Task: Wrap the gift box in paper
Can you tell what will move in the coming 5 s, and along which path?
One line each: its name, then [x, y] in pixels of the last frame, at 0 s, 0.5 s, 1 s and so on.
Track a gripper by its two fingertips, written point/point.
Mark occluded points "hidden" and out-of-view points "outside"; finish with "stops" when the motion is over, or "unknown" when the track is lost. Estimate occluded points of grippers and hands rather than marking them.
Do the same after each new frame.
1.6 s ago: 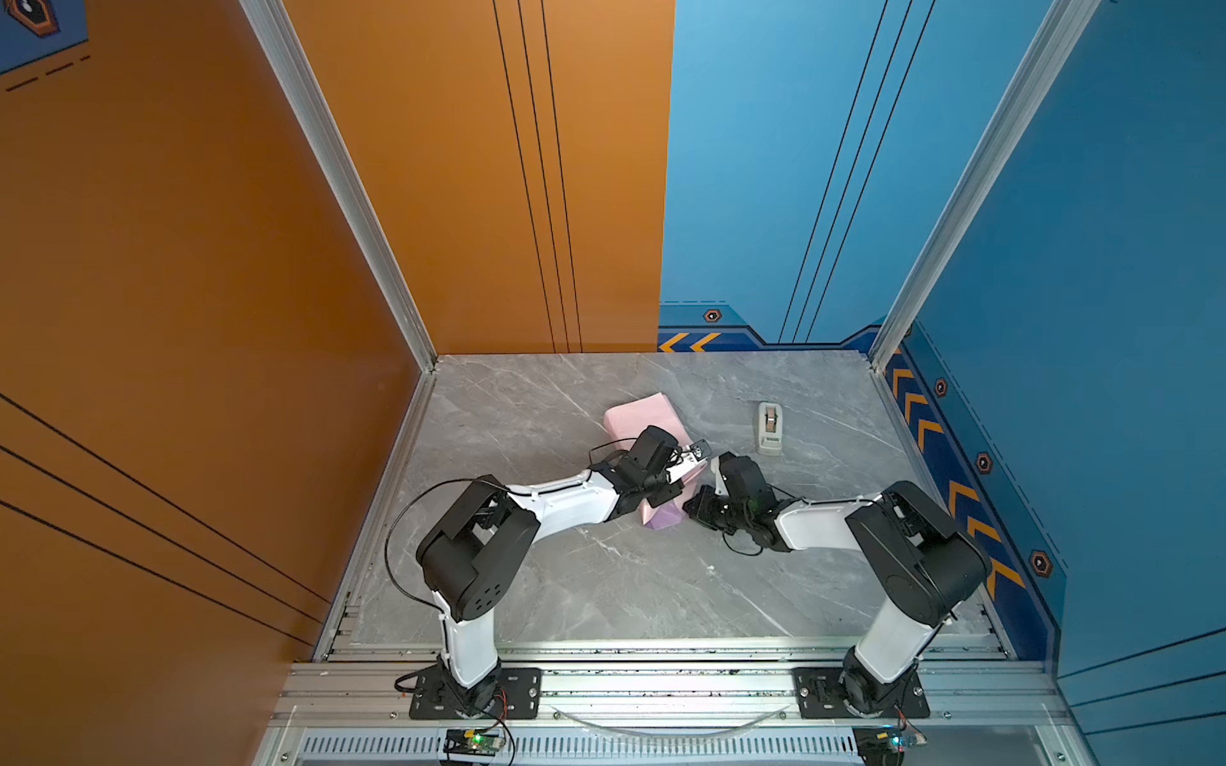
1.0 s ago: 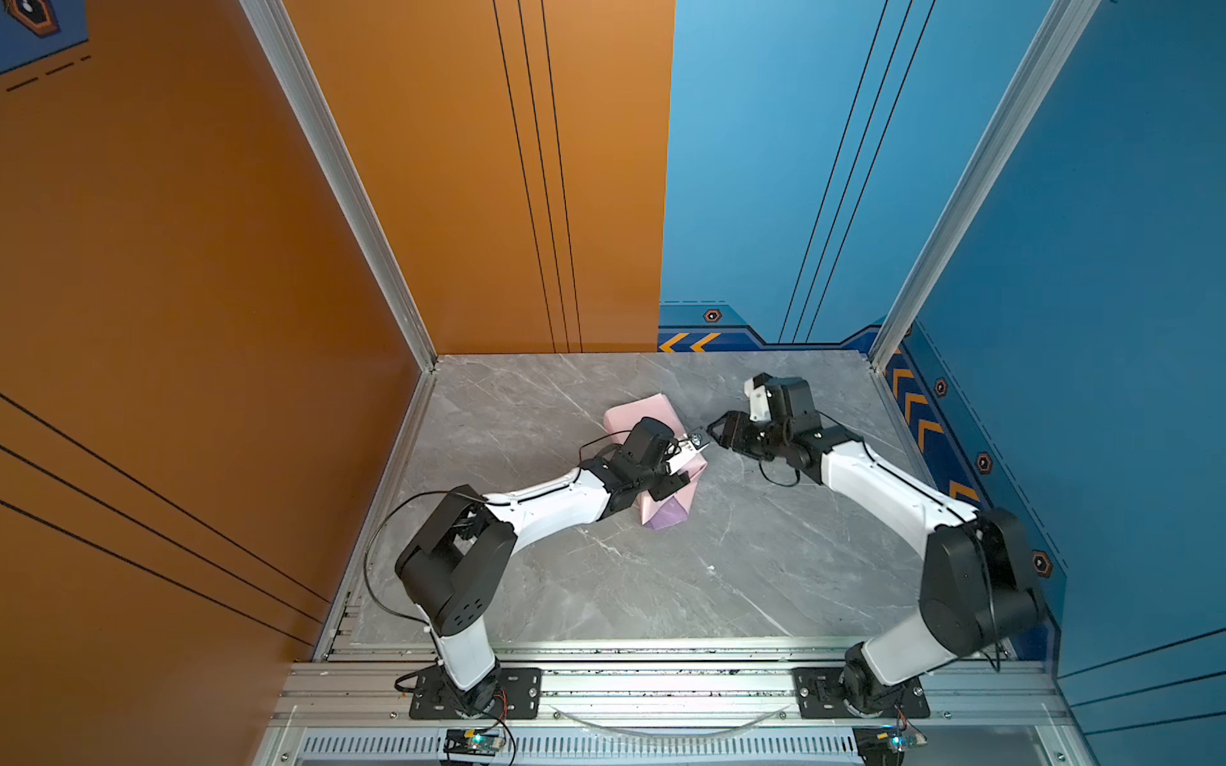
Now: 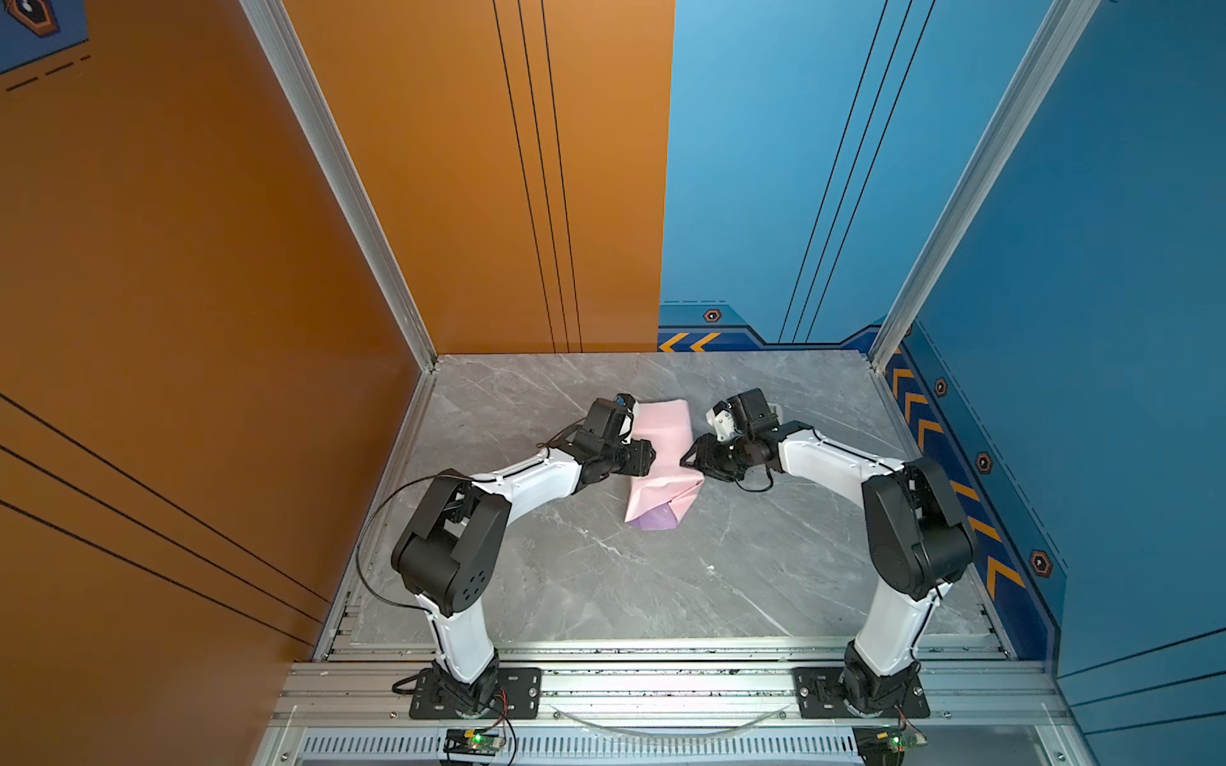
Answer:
robot's left gripper: [632, 451]/[656, 455] [625, 462]/[650, 472] [624, 489]/[646, 500] [637, 485]/[651, 492] [647, 493]/[647, 493] [618, 467]/[635, 473] [624, 501]/[632, 503] [648, 500]/[653, 501] stops
robot's right gripper: [681, 463]/[698, 470] [689, 463]/[709, 471] [689, 465]/[709, 473] [689, 465]/[709, 473] [688, 463]/[708, 471] [685, 465]/[705, 473] [685, 465]/[704, 473] [684, 465]/[703, 473] [684, 465]/[703, 474] [705, 455]/[724, 462] [681, 511]/[686, 513]

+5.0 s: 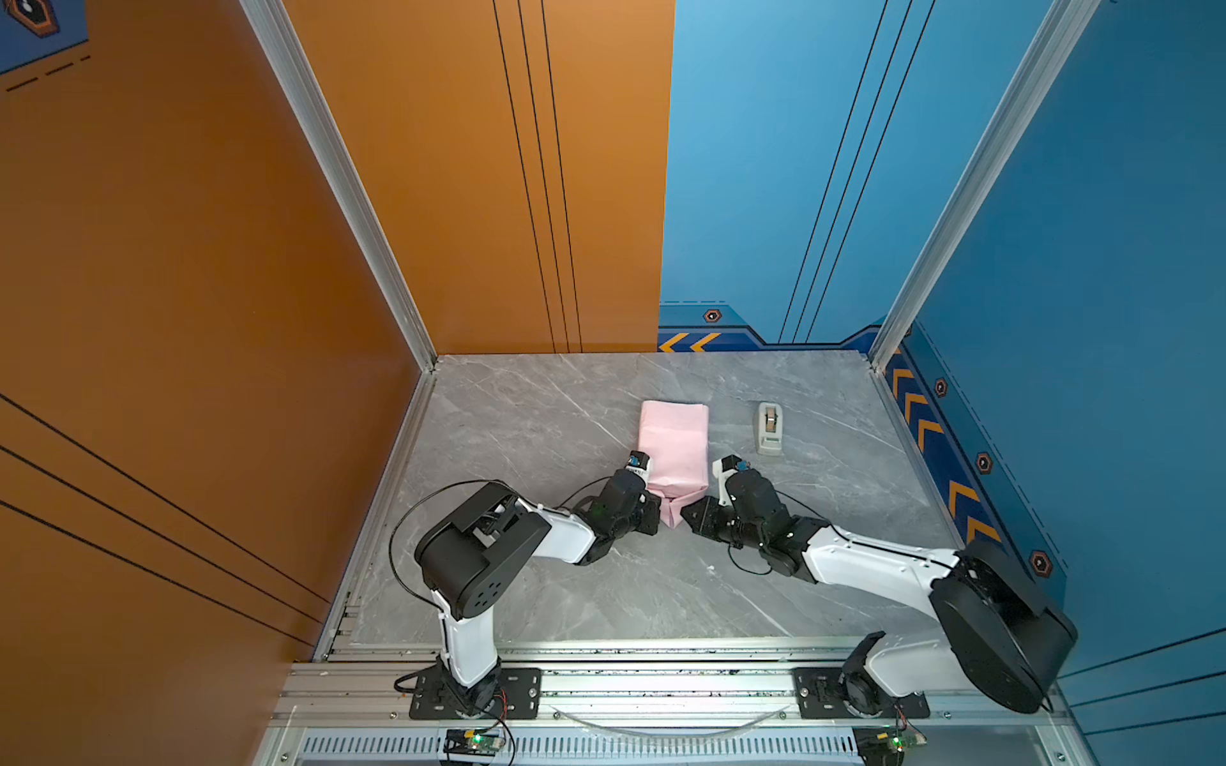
gift box in pink wrapping paper: [674, 452] [668, 450] [667, 448] [666, 449] [665, 450] [665, 450] [665, 450] [665, 446] [665, 446] [648, 442] [634, 439]
robot's left gripper: [654, 500]/[661, 501] [654, 500]/[661, 502] [652, 498]/[662, 501] [644, 483]/[662, 489] [626, 454]/[648, 484] [653, 451]/[652, 488] [650, 455]/[649, 486] [652, 452]/[655, 480] [653, 455]/[660, 481] [651, 461]/[662, 485] [642, 464]/[659, 483]
robot's right gripper: [681, 511]/[686, 513] [664, 522]/[667, 523] [667, 516]/[668, 517] [671, 517]/[672, 517] [671, 517]/[671, 517] [671, 517]/[671, 517] [669, 513]/[677, 517] [709, 454]/[726, 464] [681, 441]/[698, 447] [672, 440]/[686, 444] [656, 428]/[669, 433]

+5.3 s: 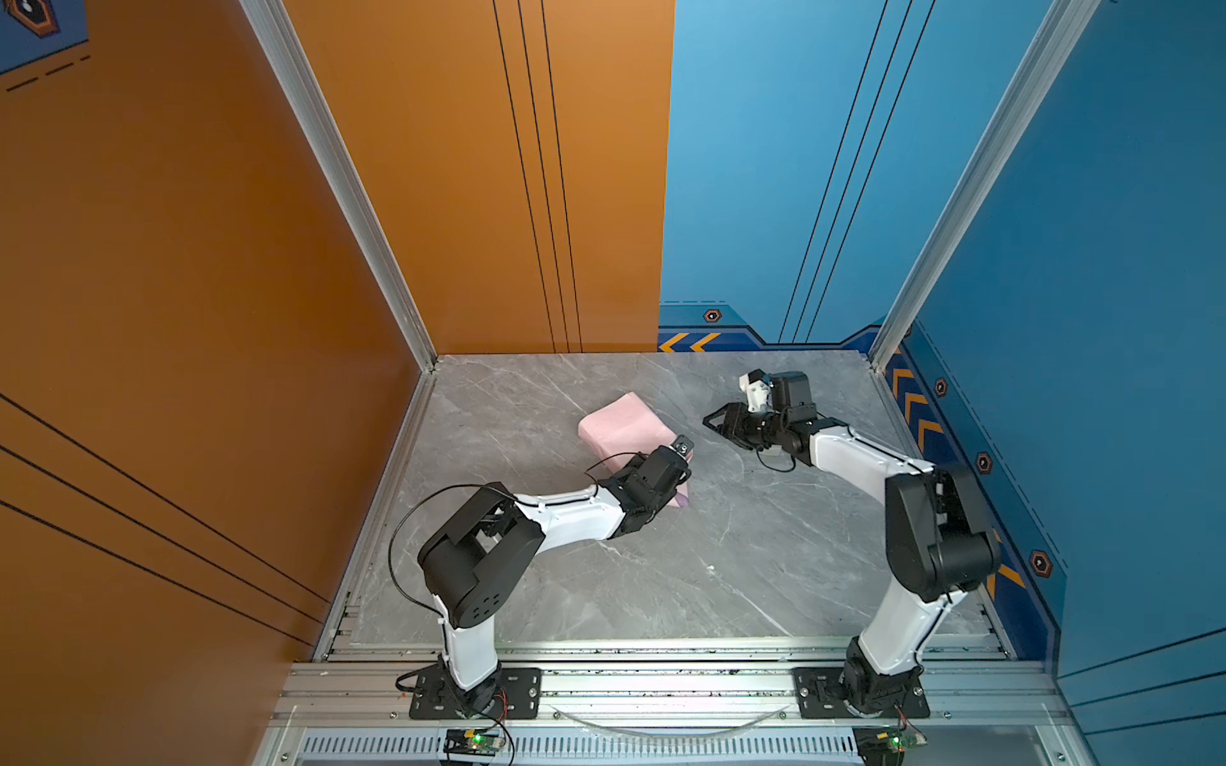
robot's right gripper: [703, 422]/[716, 429] [692, 470]/[697, 473] [678, 467]/[682, 469] [673, 476]/[676, 478] [670, 482]/[673, 483] [673, 494]/[675, 496] [689, 499]/[703, 509] [674, 485]/[686, 498] [673, 479]/[685, 492] [679, 479]/[693, 491] [665, 472]/[678, 487]

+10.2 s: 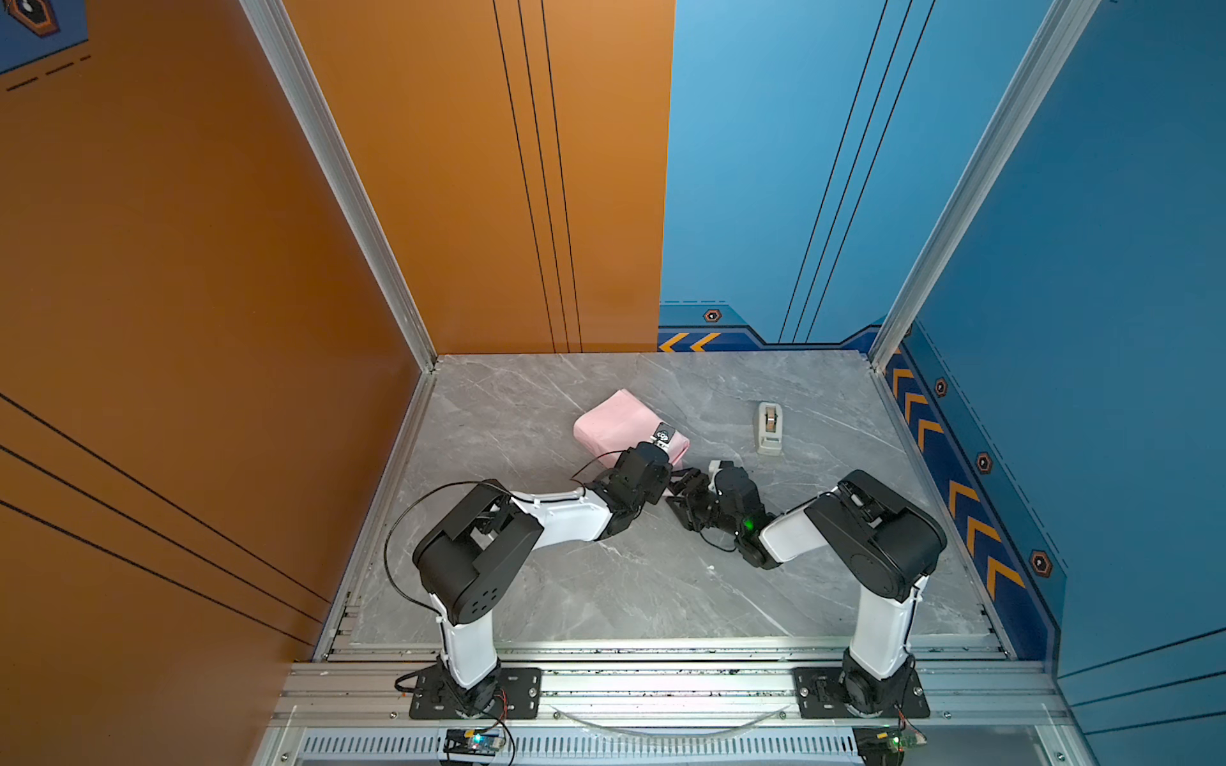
robot's left gripper: [639, 455]/[658, 466] [639, 455]/[658, 466] [639, 455]/[658, 466] [640, 455]/[658, 466] [642, 458]/[662, 471] [651, 447]/[671, 459] [660, 441]/[670, 446] [661, 441]/[674, 448] [608, 395]/[633, 400] [584, 425]/[606, 424] [599, 428]/[621, 429]
robot's right gripper: [660, 476]/[667, 499] [671, 472]/[679, 495] [673, 466]/[680, 484] [680, 485]/[682, 489] [685, 488]/[686, 489] [686, 487]/[686, 487] [685, 487]/[685, 487] [687, 485]/[687, 485] [691, 482]/[692, 483] [693, 477]/[694, 478] [693, 465]/[693, 465]

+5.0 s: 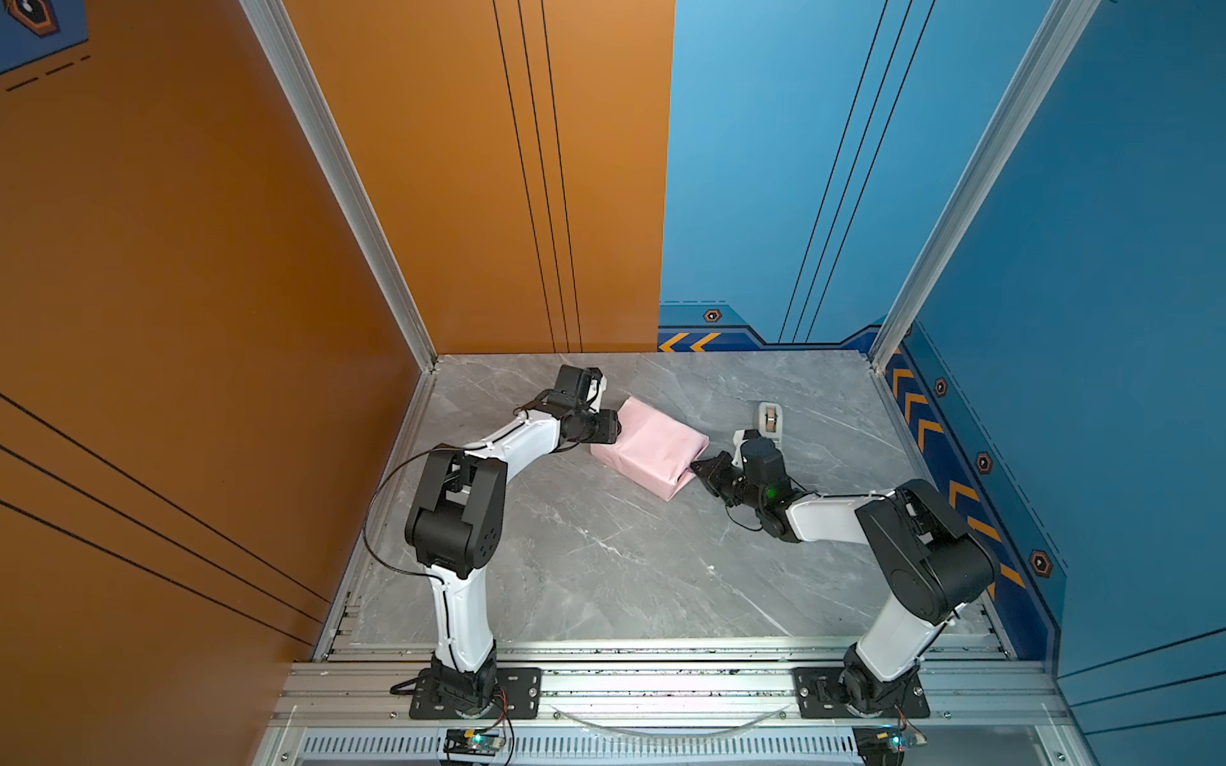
robot's left gripper: [599, 428]/[621, 429] [607, 398]/[637, 414] [667, 451]/[680, 497] [673, 457]/[687, 500] [670, 474]/[690, 514] [665, 472]/[687, 512] [658, 471]/[684, 504] [655, 467]/[682, 493] stops

